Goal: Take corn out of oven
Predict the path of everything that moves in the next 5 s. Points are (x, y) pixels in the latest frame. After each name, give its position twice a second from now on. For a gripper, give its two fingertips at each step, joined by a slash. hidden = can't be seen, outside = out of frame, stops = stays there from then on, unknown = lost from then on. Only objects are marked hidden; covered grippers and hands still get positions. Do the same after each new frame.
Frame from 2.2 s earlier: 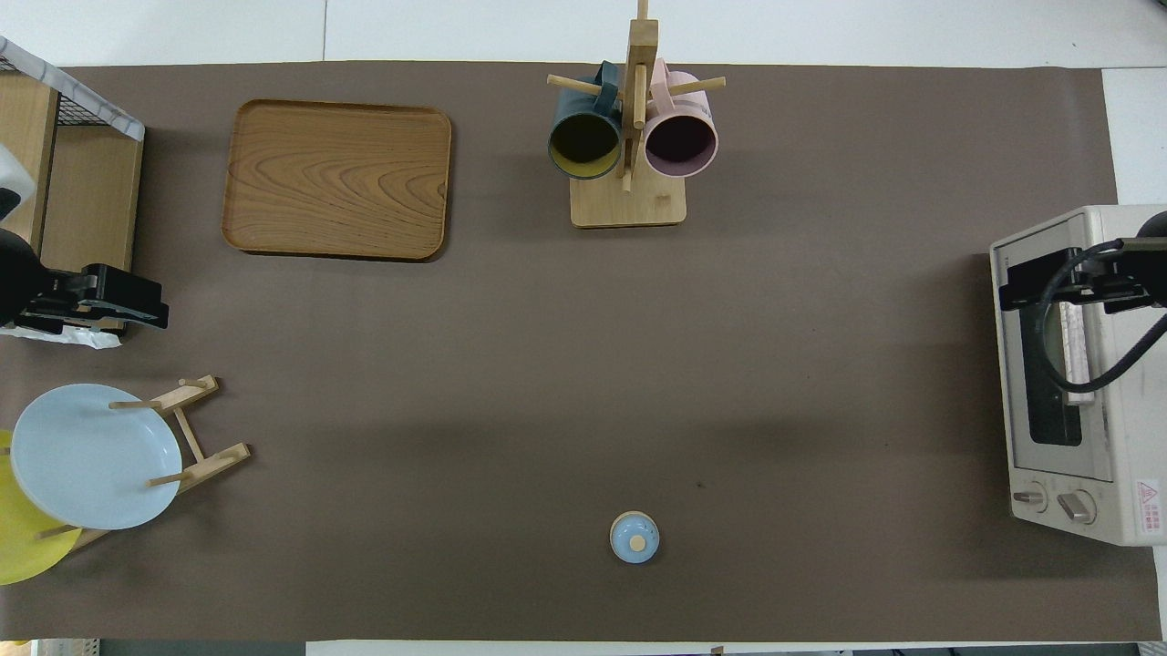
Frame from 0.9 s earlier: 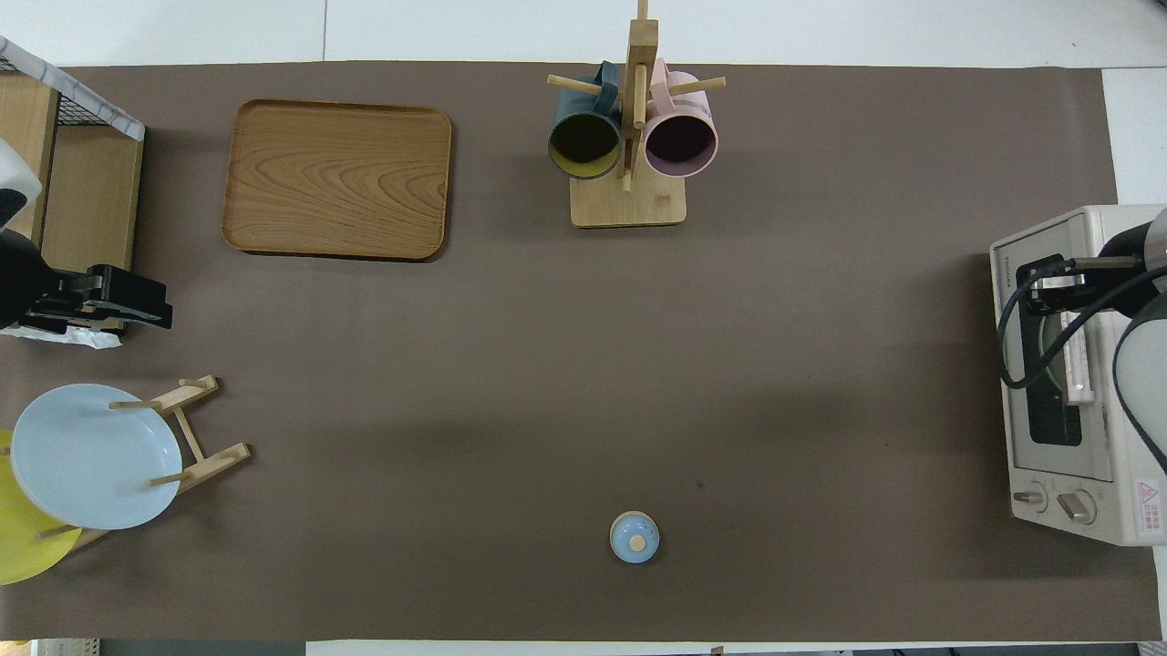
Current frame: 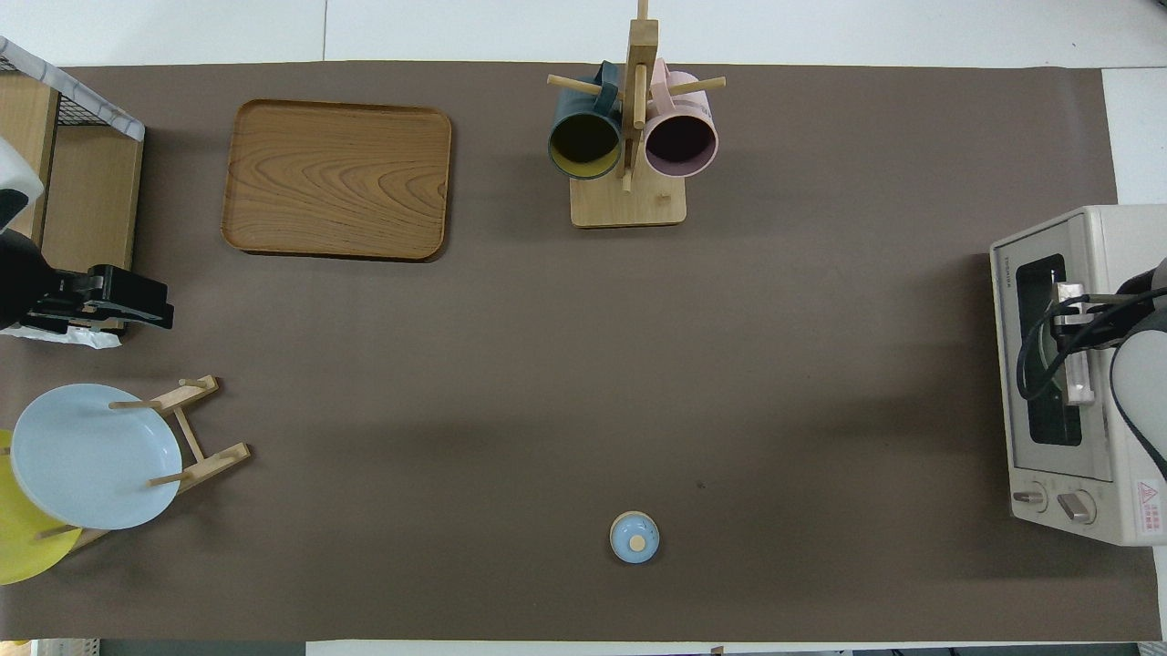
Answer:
oven door with glass window: (1052, 346) (1052, 346) (1051, 346) (1035, 347) (995, 351) (965, 354) (951, 356) stops
pale green plate: hidden hidden hidden hidden hidden hidden hidden (1061, 348) hidden (1054, 344) (1040, 337)
robot's right gripper: (1070, 342)/(1069, 342) (1082, 344)/(1082, 344) (1086, 346)/(1085, 346) (1047, 346)/(1046, 346) (975, 344)/(974, 344) (903, 334)/(903, 334) (878, 331)/(877, 331) (852, 314)/(851, 314) (959, 331)/(907, 331) (1013, 347)/(964, 346) (991, 346)/(952, 346)

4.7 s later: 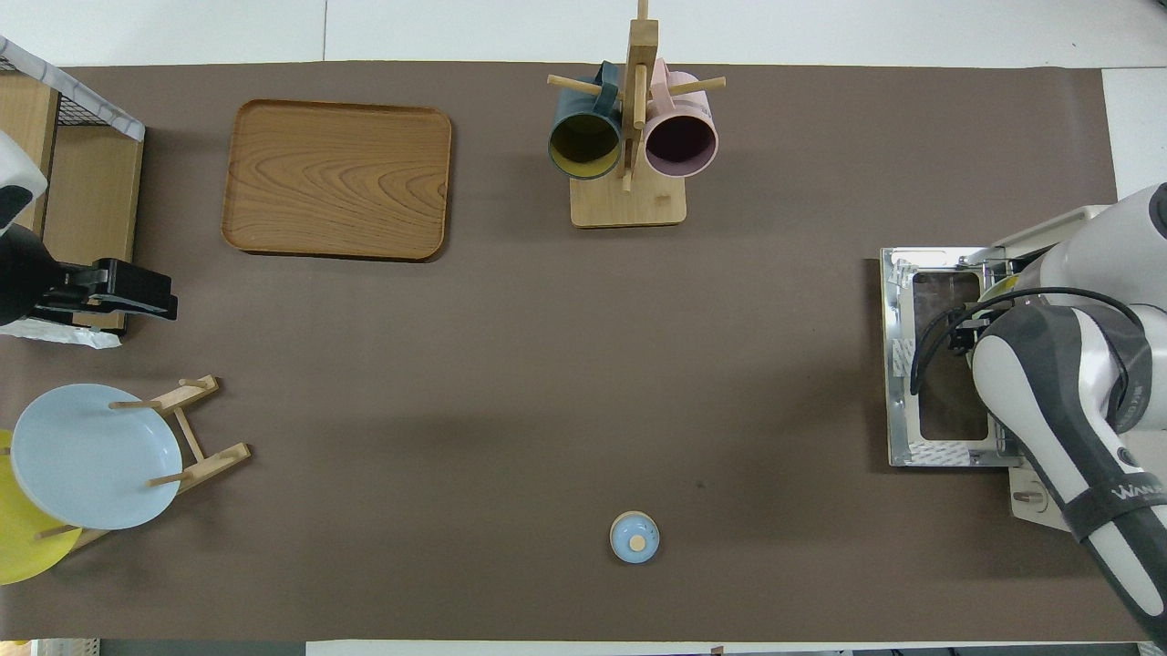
pale green plate: (1047, 339) (1035, 336) (1014, 340) hidden hidden (597, 370) stops
yellow corn cob: (1021, 337) hidden hidden hidden hidden (610, 373) (592, 370) stops
robot's left gripper: (165, 305)/(66, 311) (165, 304)/(66, 310) (165, 304)/(65, 310) (163, 304)/(64, 310) (156, 303)/(57, 310) (149, 302)/(51, 311) (158, 305)/(62, 314) (283, 311)/(194, 317) (511, 343)/(433, 344) (603, 319)/(537, 317) (623, 337)/(560, 329)
robot's right gripper: (1003, 348)/(960, 348) (981, 355)/(949, 355) (952, 363)/(950, 363) (825, 341)/(823, 342) (616, 373)/(614, 374) (539, 384)/(538, 384) (550, 369)/(518, 369) (691, 353)/(691, 353) (810, 370)/(809, 370) (867, 380)/(867, 380) (881, 380)/(880, 380)

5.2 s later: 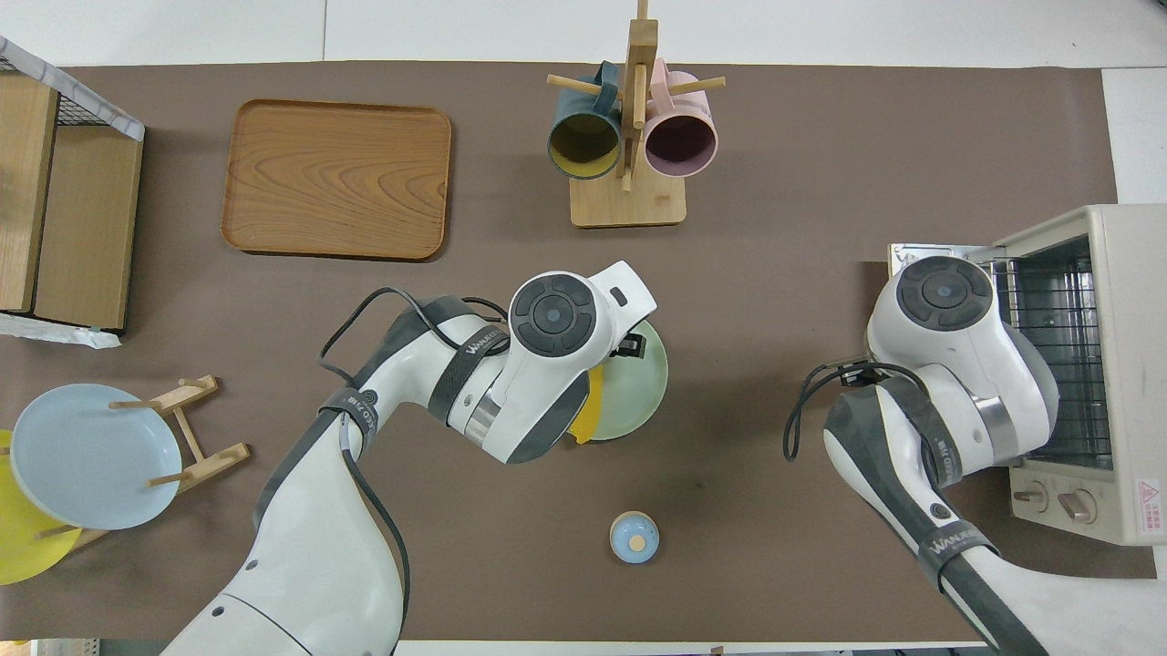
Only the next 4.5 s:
oven door with glass window: (950, 355) (1033, 348) (1048, 347) stops
yellow corn cob: (593, 377) (583, 372) (448, 290) (329, 219) (305, 185) (315, 178) stops
robot's left gripper: (620, 341)/(558, 332) (603, 356)/(568, 350) (504, 284)/(469, 286) (323, 206)/(309, 207) (326, 164)/(313, 165) (336, 162)/(318, 163) (335, 143)/(273, 147) (255, 155)/(179, 167) (146, 257)/(47, 274) (153, 284)/(57, 301)
robot's right gripper: (889, 379)/(888, 379) (1048, 361)/(1048, 361) (1076, 356)/(1075, 356) (1054, 331)/(1030, 338) (1089, 317)/(991, 326) (1111, 306)/(1012, 311) (1110, 300)/(1010, 306) stops

